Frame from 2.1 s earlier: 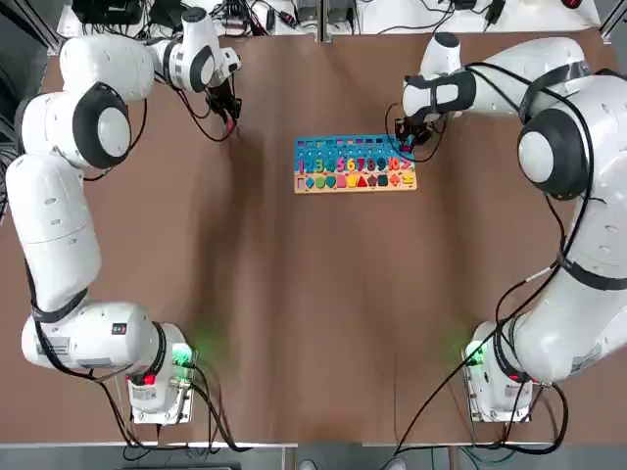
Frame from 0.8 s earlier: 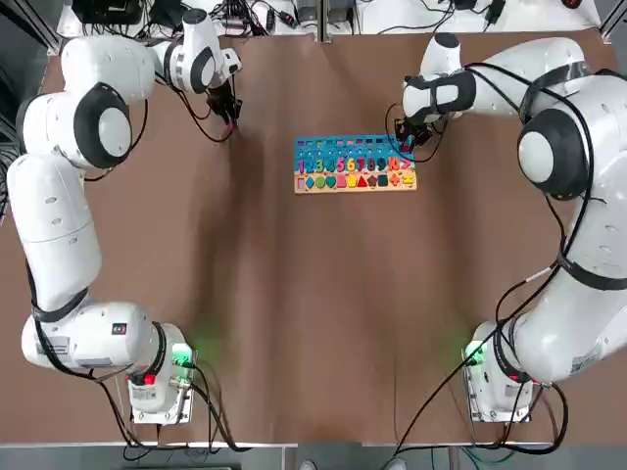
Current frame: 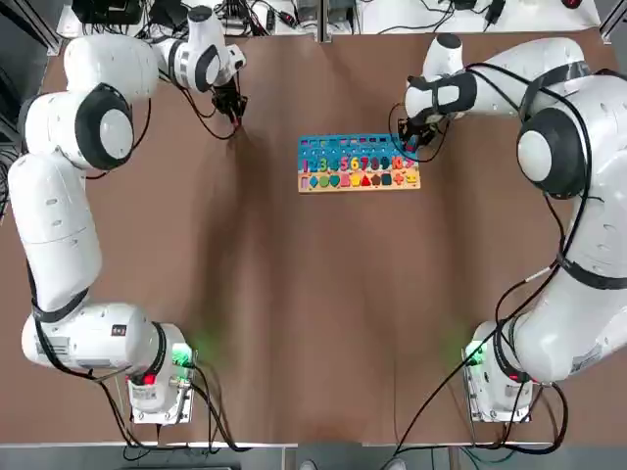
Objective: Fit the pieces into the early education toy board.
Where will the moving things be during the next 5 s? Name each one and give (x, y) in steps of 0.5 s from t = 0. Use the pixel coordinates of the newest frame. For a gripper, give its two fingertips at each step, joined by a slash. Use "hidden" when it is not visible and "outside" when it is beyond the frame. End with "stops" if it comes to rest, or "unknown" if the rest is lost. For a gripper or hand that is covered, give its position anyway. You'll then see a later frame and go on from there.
pink rectangle piece: (238, 123) (255, 119) (267, 130) (280, 141) (288, 151) (295, 160) (302, 169) (303, 173) (303, 176) stops
left gripper: (233, 123)/(242, 121) (251, 120)/(260, 118) (263, 131)/(272, 129) (275, 141)/(285, 140) (283, 151)/(293, 150) (290, 161)/(300, 160) (297, 170)/(307, 169) (298, 174)/(307, 173) (298, 176)/(308, 175) stops
right gripper: (404, 146)/(414, 149) (404, 146)/(419, 151) (409, 130)/(427, 136) (414, 114)/(435, 121) (455, 92)/(481, 98) (504, 68)/(536, 73) (553, 45)/(591, 48) (551, 44)/(589, 47) (553, 41)/(591, 44) stops

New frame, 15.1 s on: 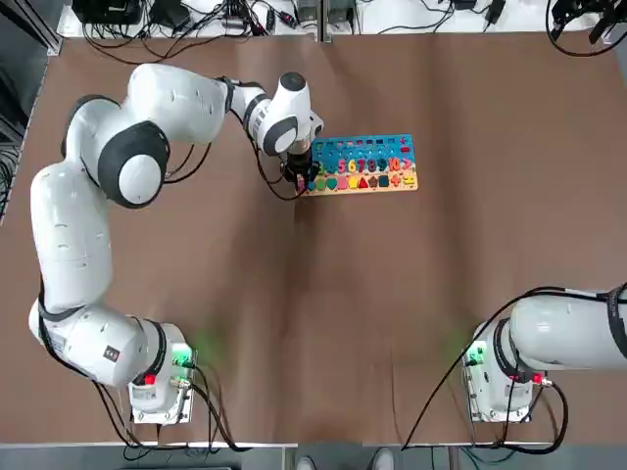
left gripper: (296, 184)/(306, 183) (296, 183)/(306, 182) (296, 183)/(306, 182) (296, 182)/(306, 181) (296, 182)/(306, 181) (296, 181)/(306, 180) (296, 180)/(306, 179) (296, 178)/(306, 177) (296, 175)/(306, 174) (295, 167)/(306, 166) (284, 148)/(296, 147)

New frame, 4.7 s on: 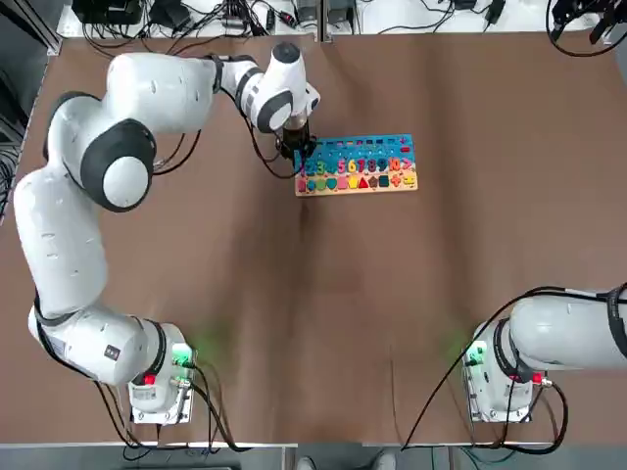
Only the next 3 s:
left gripper: (293, 160)/(304, 159) (277, 141)/(291, 139) (232, 82)/(257, 83) (205, 47)/(237, 49) outside outside outside
right gripper: (553, 39)/(592, 43) (553, 39)/(592, 43) (553, 35)/(592, 39) (554, 31)/(593, 35) (555, 28)/(594, 31) stops

